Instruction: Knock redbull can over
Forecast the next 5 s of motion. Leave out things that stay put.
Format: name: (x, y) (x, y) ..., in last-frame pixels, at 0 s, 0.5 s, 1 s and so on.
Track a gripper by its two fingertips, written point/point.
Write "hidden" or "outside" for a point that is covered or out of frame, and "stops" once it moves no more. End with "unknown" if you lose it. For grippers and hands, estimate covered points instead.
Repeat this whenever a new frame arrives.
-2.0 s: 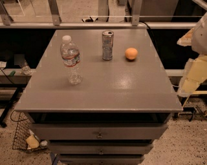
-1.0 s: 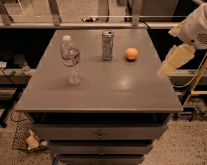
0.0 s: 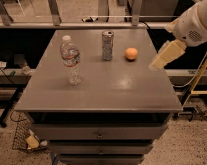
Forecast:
silver and blue Red Bull can: (108, 45) (108, 45) (108, 45) (108, 45) (108, 45) (108, 45) (108, 45) (107, 46) (105, 46) (116, 46) (128, 44)
robot gripper with yellow fingers: (152, 68)/(153, 61) (132, 50)/(134, 45) (115, 42)/(118, 37) (108, 41)/(110, 36) (103, 42)/(105, 36) (99, 41)/(101, 36) (94, 42)/(97, 37) (92, 41)/(95, 36) (95, 39)/(97, 35) (106, 39)/(109, 35) (117, 41)/(118, 36)

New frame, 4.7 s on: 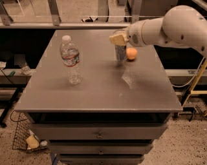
silver and blue Red Bull can: (120, 45) (132, 44) (144, 43) (130, 48) (116, 53) (116, 60) (116, 64) (116, 66) (116, 66) (116, 66) (112, 65)
robot gripper with yellow fingers: (110, 39)/(112, 35) (120, 42)/(121, 36) (130, 45)/(130, 38) (119, 55)/(118, 46) (109, 65)/(105, 55) (109, 71)/(105, 61) (109, 75)/(105, 64) (108, 77)/(105, 66) (109, 78)/(105, 65) (109, 79)/(104, 65) (112, 84)/(102, 62)

